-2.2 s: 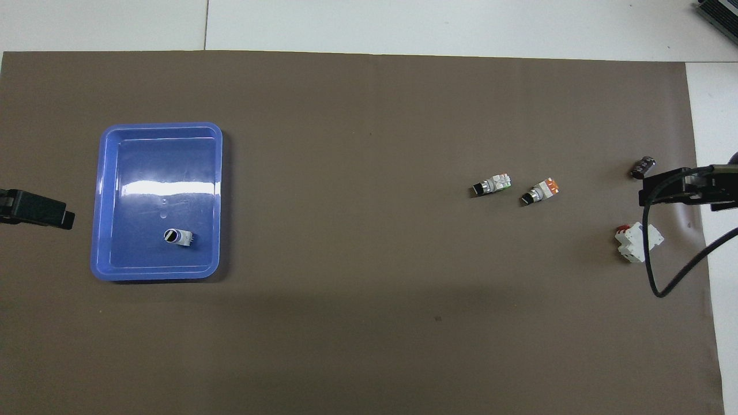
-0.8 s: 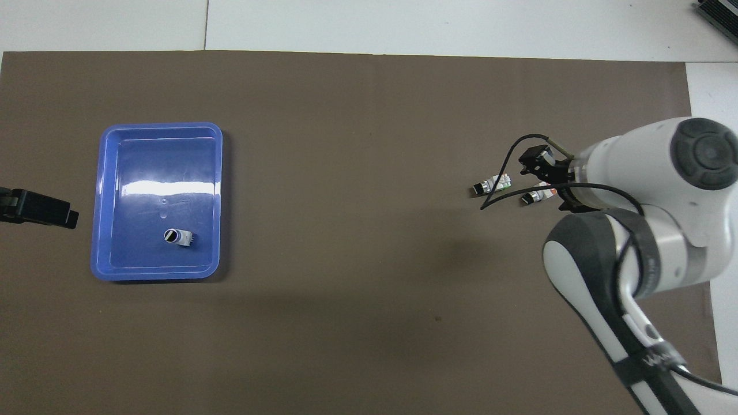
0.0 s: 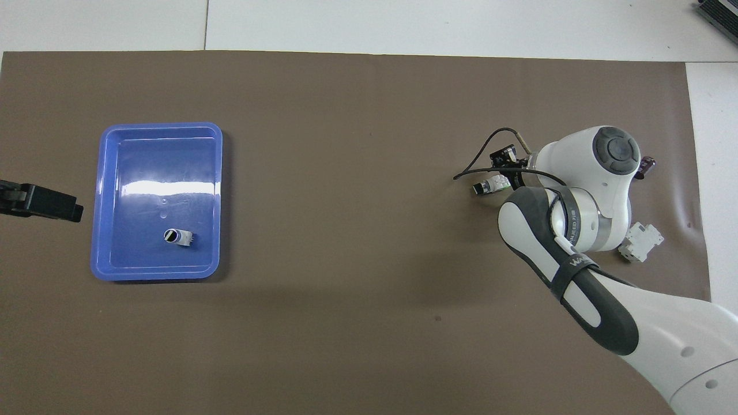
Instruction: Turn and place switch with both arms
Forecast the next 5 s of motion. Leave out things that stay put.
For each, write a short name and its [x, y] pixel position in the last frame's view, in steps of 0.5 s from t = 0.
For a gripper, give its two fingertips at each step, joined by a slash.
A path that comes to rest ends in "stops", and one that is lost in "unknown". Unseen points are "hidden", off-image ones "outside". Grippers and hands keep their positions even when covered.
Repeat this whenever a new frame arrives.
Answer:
white switch with black knob: [492, 184] [485, 184] [436, 182] [361, 195] [303, 200] [271, 202] [262, 205] [261, 204] [260, 206] [260, 206] [261, 200]
robot's left gripper: [72, 212]/[5, 205] [72, 213]/[6, 206] [90, 213]/[27, 205] [148, 209]/[97, 214] [222, 208]/[187, 237] [246, 194]/[222, 229] [238, 190]/[227, 210] [234, 190]/[229, 199] [236, 196]/[230, 205] [238, 208]/[232, 217] [240, 200]/[236, 204]
robot's right gripper: [507, 200]/[490, 167] [491, 191]/[485, 178] [442, 187]/[436, 171] [353, 206]/[348, 187] [296, 209]/[294, 187] [261, 216]/[260, 194] [260, 216]/[259, 193] [261, 217]/[260, 194] [260, 219]/[259, 196] [260, 221]/[259, 198] [262, 212]/[261, 189]

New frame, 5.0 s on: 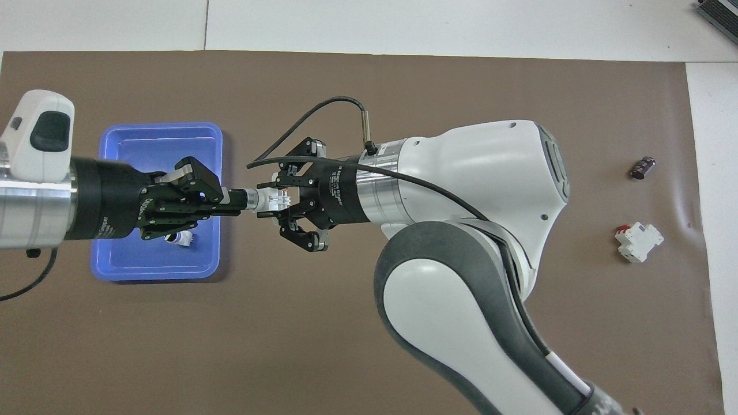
white switch with black knob: [261, 199] [259, 201] [256, 209] [253, 214] [250, 217] [243, 225] [229, 230] [185, 220] [170, 203] [173, 183] [178, 188]
robot's left gripper: [240, 200]/[236, 204] [238, 203]/[233, 204] [231, 215]/[227, 211] [223, 220]/[221, 213] [222, 223]/[220, 216] [212, 231]/[211, 223] [198, 231]/[198, 224] [156, 224]/[155, 217] [142, 208]/[141, 201] [154, 180]/[152, 175] [159, 184]/[158, 179]
robot's right gripper: [262, 212]/[261, 189] [261, 212]/[261, 190] [258, 222]/[257, 199] [253, 227]/[252, 204] [253, 230]/[252, 207] [262, 233]/[260, 187] [310, 224]/[296, 161] [429, 184]/[394, 141] [607, 172]/[552, 153] outside/[672, 196] [715, 218]/[647, 206]

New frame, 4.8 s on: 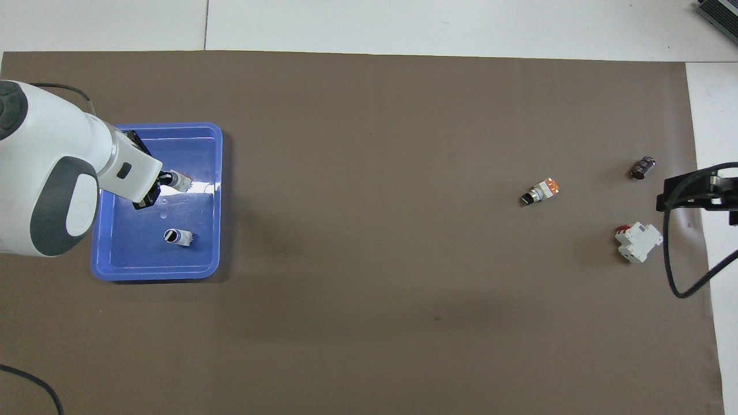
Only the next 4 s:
white switch with black knob: [176, 181] [180, 196] [183, 207] stops
robot's left gripper: [159, 179]/[157, 174] [166, 198]/[165, 194] [172, 212]/[162, 192] [185, 218]/[148, 194] [160, 204]/[112, 187] [91, 185]/[31, 173] [56, 189]/outside [43, 212]/outside unknown
robot's right gripper: [731, 217]/[663, 203] [714, 219]/[646, 208] stops

